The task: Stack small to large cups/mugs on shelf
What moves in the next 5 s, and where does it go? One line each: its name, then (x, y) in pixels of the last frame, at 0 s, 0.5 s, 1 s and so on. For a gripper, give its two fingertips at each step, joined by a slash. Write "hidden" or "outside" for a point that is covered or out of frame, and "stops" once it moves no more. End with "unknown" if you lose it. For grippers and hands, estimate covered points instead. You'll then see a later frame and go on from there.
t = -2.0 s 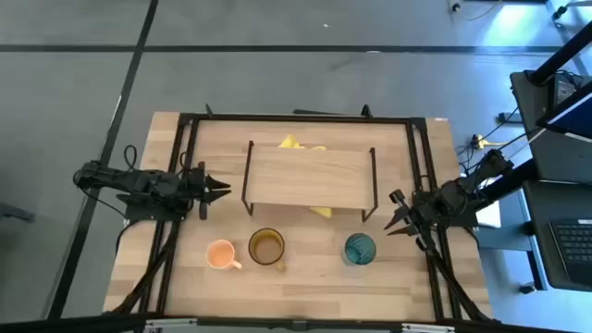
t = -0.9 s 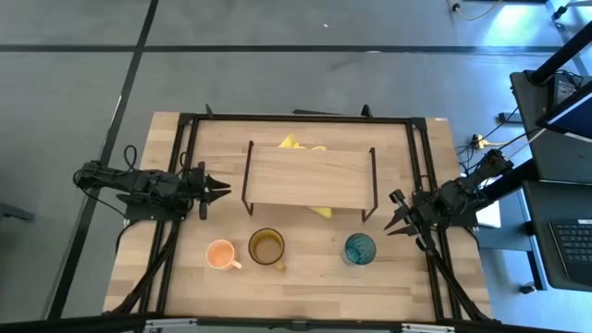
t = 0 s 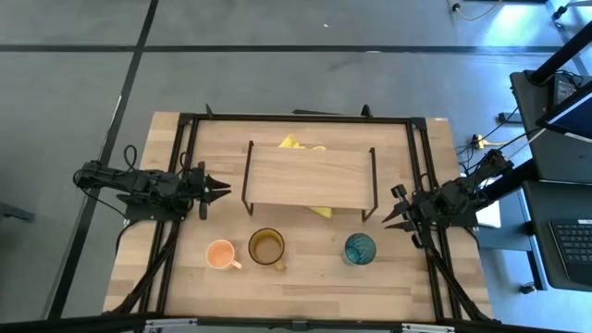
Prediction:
robot's right gripper: (384, 227)/(382, 223) (389, 223)/(387, 219) (389, 224)/(387, 219) (389, 224)/(387, 219) (404, 206)/(400, 203) (387, 217)/(385, 212) (392, 205)/(388, 200) (421, 175)/(415, 169) (371, 198)/(372, 195) (389, 240)/(391, 237) (368, 242)/(378, 234)

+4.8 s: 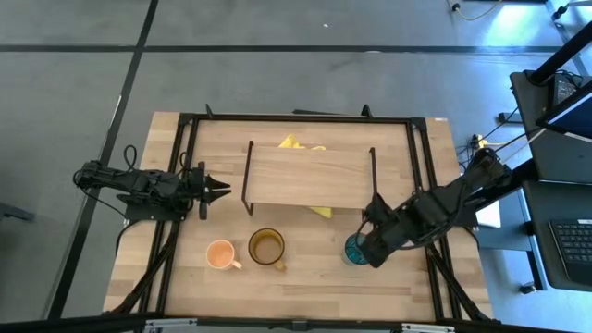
teal glass tumbler: (359, 250) (359, 250) (359, 250) hidden hidden (352, 249) (334, 232) (330, 185) (356, 167) (366, 174) (368, 175)
robot's right gripper: (374, 244)/(381, 237) (366, 244)/(375, 237) (364, 246)/(373, 238) (366, 247)/(375, 240) (371, 244)/(372, 242) (369, 242)/(369, 242) (348, 220)/(348, 220) (346, 171)/(347, 171) (377, 161)/(378, 161) (390, 163)/(390, 163) (385, 169)/(386, 168)

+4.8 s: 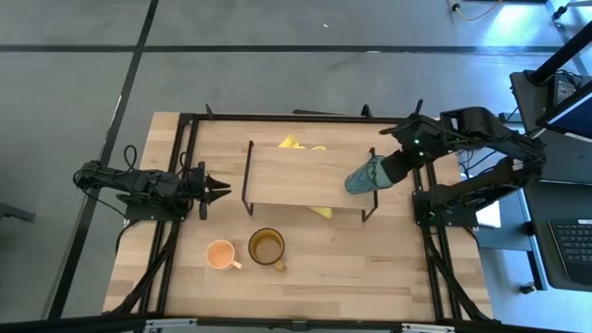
teal glass tumbler: (369, 175) (367, 175) (365, 175) (363, 175) (358, 178) (360, 178) (361, 178) (362, 178) (361, 177) (357, 177) (356, 176)
robot's right gripper: (388, 167)/(389, 167) (381, 171)/(382, 171) (382, 167)/(383, 166) (377, 166)/(378, 165) (370, 161)/(372, 160) (368, 158)/(370, 156) (386, 155)/(388, 153) (397, 184)/(399, 183) (375, 191)/(377, 190) (370, 187)/(372, 187) (373, 193)/(374, 192)

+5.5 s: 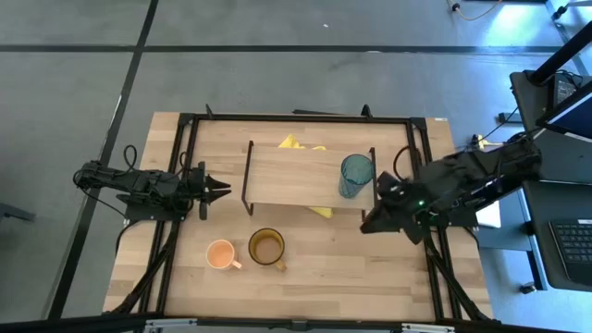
robot's left gripper: (231, 186)/(232, 190) (231, 186)/(232, 190) (231, 185)/(232, 190) (231, 176)/(231, 179) (219, 177)/(217, 181) (252, 181)/(252, 185) (247, 226)/(248, 228) (249, 229)/(255, 235) (251, 235)/(259, 241) (252, 235)/(259, 241) (256, 237)/(260, 241)
robot's right gripper: (363, 233)/(362, 231) (365, 226)/(363, 224) (362, 219)/(360, 217) (359, 212)/(357, 210) (352, 208)/(351, 206) (359, 213)/(357, 210) (378, 206)/(376, 203) (393, 197)/(384, 187) (410, 186)/(400, 174) stops

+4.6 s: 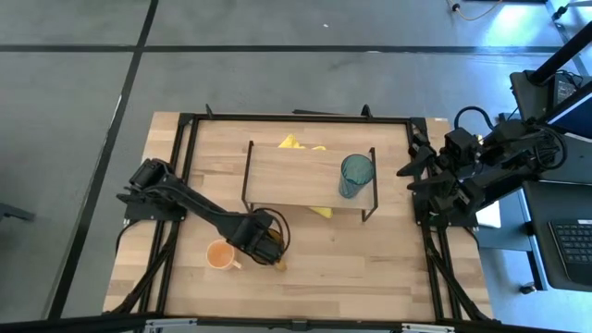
amber glass mug: (267, 248) (268, 253) (269, 258) (273, 249) (280, 205) (288, 178) (298, 173) (307, 173) stops
robot's left gripper: (253, 235)/(260, 241) (257, 237)/(260, 240) (260, 242)/(261, 242) (269, 239)/(269, 240) (280, 185)/(280, 186) (290, 152)/(290, 153) (296, 161)/(296, 162) (301, 157)/(301, 157) (308, 161)/(308, 162) stops
robot's right gripper: (408, 186)/(398, 175) (407, 187)/(398, 175) (403, 188)/(394, 177) (401, 189)/(393, 177) (398, 187)/(391, 177) (387, 166)/(385, 159) (385, 154)/(385, 148) (373, 159)/(375, 153) stops

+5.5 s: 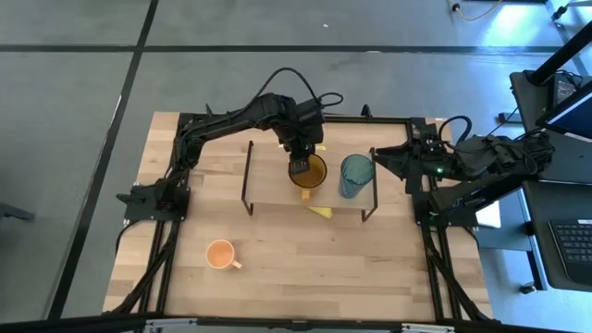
small peach mug: (222, 255) (222, 255) (222, 255) (222, 255) (222, 255) (221, 255) (220, 255) (219, 254) (231, 234) (247, 209) (262, 184)
robot's left gripper: (306, 158)/(307, 161) (298, 146)/(299, 151) (266, 177)/(269, 183) (226, 227)/(228, 232) (212, 235)/(213, 240) (215, 240)/(215, 245) (215, 243)/(216, 245) (220, 244)/(220, 244) (234, 192)/(234, 192) (265, 162)/(265, 162) (272, 164)/(272, 164)
robot's right gripper: (374, 158)/(375, 152) (377, 156)/(379, 150) (381, 155)/(383, 149) (387, 155)/(388, 148) (387, 157)/(387, 150) (386, 154)/(387, 148) stops

